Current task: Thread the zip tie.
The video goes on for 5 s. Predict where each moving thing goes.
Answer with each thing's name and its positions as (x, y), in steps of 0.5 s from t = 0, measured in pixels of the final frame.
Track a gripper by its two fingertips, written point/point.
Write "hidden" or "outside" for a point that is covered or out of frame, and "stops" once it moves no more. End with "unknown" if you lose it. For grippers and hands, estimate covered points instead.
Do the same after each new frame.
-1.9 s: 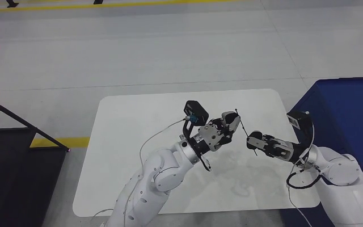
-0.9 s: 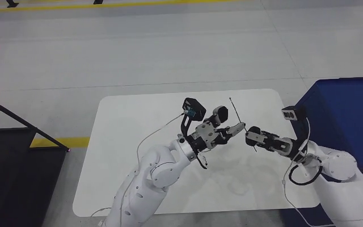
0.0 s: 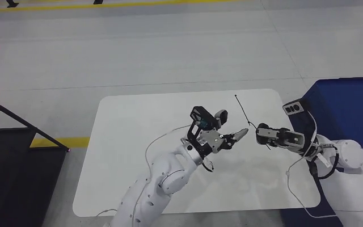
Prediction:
black zip tie: (243, 111) (242, 110) (239, 111) (251, 114) (257, 119) (259, 122) (257, 121) (258, 124) (257, 124) (257, 124) (256, 127)
black zip tie: (260, 134) (259, 134) (256, 136) (254, 137) (254, 138) (253, 140) (252, 140) (252, 141) stops
robot's left gripper: (225, 112)/(249, 132) (237, 118)/(251, 130) (235, 118)/(249, 129) (237, 119)/(251, 131) (237, 118)/(251, 130) (236, 117)/(251, 129) (238, 118)/(249, 128) (239, 119)/(249, 129) stops
robot's right gripper: (256, 131)/(256, 131) (256, 131)/(256, 131) (251, 132)/(250, 132) (249, 134)/(249, 134) (249, 135)/(248, 135) (248, 136)/(248, 136) (248, 137)/(248, 137) (247, 138)/(247, 138) (247, 139)/(247, 139) stops

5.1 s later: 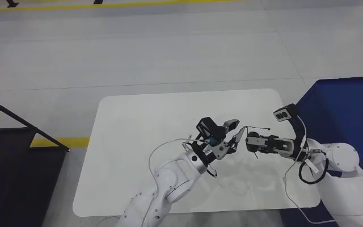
black zip tie: (256, 128) (242, 116) (241, 117) (240, 117) (240, 116) (240, 116) (242, 118) (240, 120) (237, 117) stops
black zip tie: (250, 143) (250, 142) (250, 142) (250, 142) (249, 141) (248, 140) (251, 137) (253, 135) (246, 137) stops
robot's left gripper: (239, 121)/(246, 127) (237, 122)/(244, 130) (240, 126)/(244, 129) (243, 128)/(243, 128) (237, 124)/(244, 130) (241, 125)/(242, 126) (241, 126)/(241, 126) (241, 128)/(241, 128) (235, 122)/(235, 122) (238, 123)/(238, 123) (239, 123)/(239, 124)
robot's right gripper: (245, 140)/(245, 140) (245, 139)/(245, 139) (245, 139)/(245, 139) (244, 139)/(244, 139) (244, 137)/(244, 137) (243, 137)/(242, 137) (245, 134)/(245, 134) (253, 131)/(252, 131) (250, 136)/(246, 137) (247, 134)/(241, 136) (243, 135)/(239, 135)

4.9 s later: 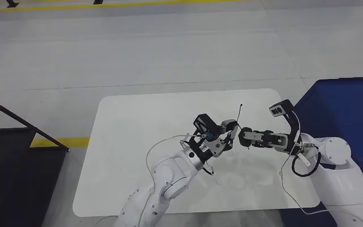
black zip tie: (238, 116) (239, 117) (237, 111) (244, 112) (242, 112) (240, 111) (242, 113) (244, 118) (247, 123) (247, 128) (230, 134)
black zip tie: (244, 135) (245, 139) (246, 137) (245, 138) (244, 137) (245, 135) (253, 127) (264, 117) (265, 116) (258, 119) (241, 123)
robot's left gripper: (238, 123)/(239, 123) (239, 125)/(240, 125) (230, 119)/(245, 134) (232, 118)/(244, 129) (235, 119)/(242, 125) (238, 121)/(240, 123) (239, 122)/(240, 122) (239, 123)/(239, 124) (237, 122)/(241, 127) (191, 97)/(223, 119) (161, 90)/(196, 119)
robot's right gripper: (244, 135)/(239, 136) (242, 136)/(241, 136) (242, 134)/(242, 134) (240, 136)/(240, 136) (240, 135)/(240, 135) (239, 134)/(239, 135) (248, 124)/(247, 124) (268, 108)/(268, 108) (263, 113)/(262, 113) (267, 113)/(267, 113) (257, 113)/(257, 113)

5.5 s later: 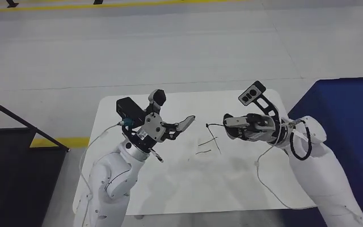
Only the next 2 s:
black zip tie: (214, 139) (213, 141) (211, 143) (210, 147) (210, 150)
black zip tie: (224, 127) (219, 132) (214, 138) (209, 147) (206, 152)
robot's right gripper: (224, 122)/(224, 123) (219, 129)/(219, 129) (205, 134)/(205, 135) (209, 121)/(210, 130) (251, 111)/(247, 109)

